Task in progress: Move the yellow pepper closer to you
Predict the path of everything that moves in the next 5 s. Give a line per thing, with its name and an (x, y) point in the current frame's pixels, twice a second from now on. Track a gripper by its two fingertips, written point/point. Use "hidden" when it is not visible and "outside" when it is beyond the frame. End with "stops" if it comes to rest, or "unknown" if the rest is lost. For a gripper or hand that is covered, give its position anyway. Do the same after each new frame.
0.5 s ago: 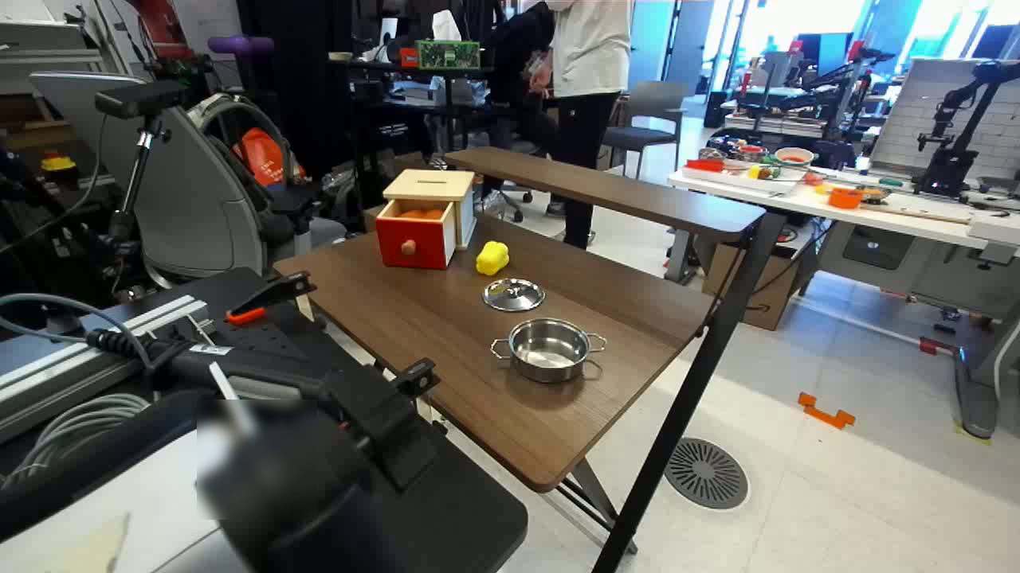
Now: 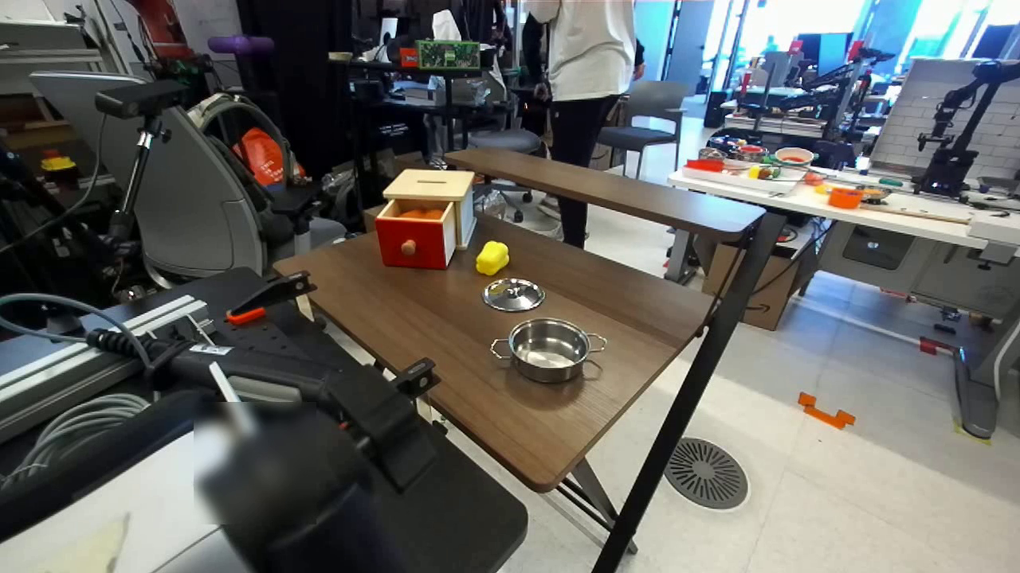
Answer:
yellow pepper: (492, 258) (492, 258) (492, 258) (492, 258) (492, 258) (492, 258) (492, 258) (493, 257) (502, 246) (510, 234) (511, 228)
gripper: outside outside outside (430, 69)/(373, 84) (459, 155)/(419, 143) (482, 227)/(445, 209) (501, 248)/(468, 230) (513, 257)/(482, 238) (514, 263)/(493, 250) (527, 252)/(512, 243) (539, 227)/(522, 218)

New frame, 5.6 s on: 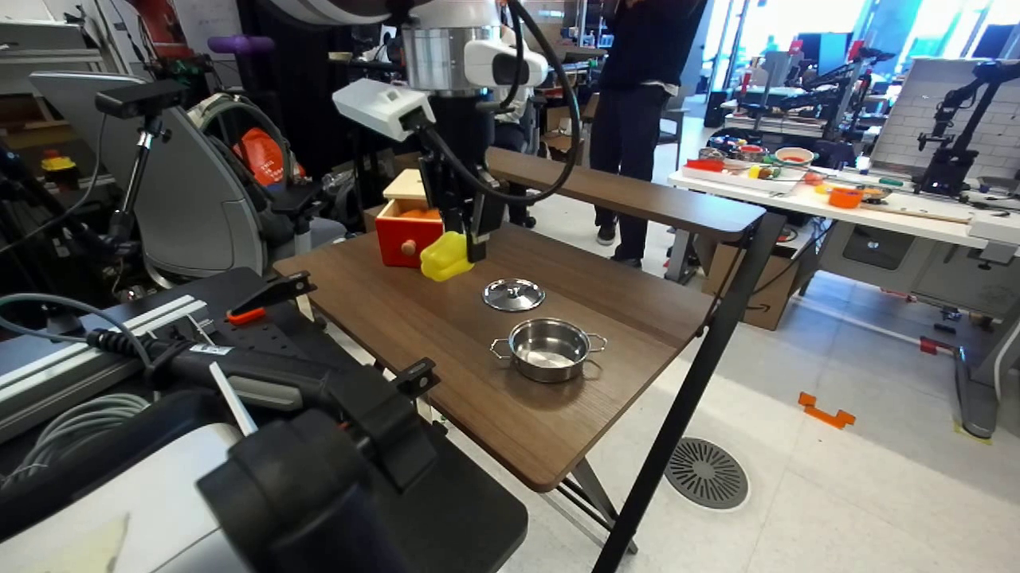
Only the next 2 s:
yellow pepper: (446, 256) (423, 292) (422, 318) (433, 335) (437, 337)
gripper: (476, 260)/(457, 247) (450, 299)/(433, 283) (447, 322)/(431, 306) (464, 342)/(447, 323) (497, 312)/(469, 278)

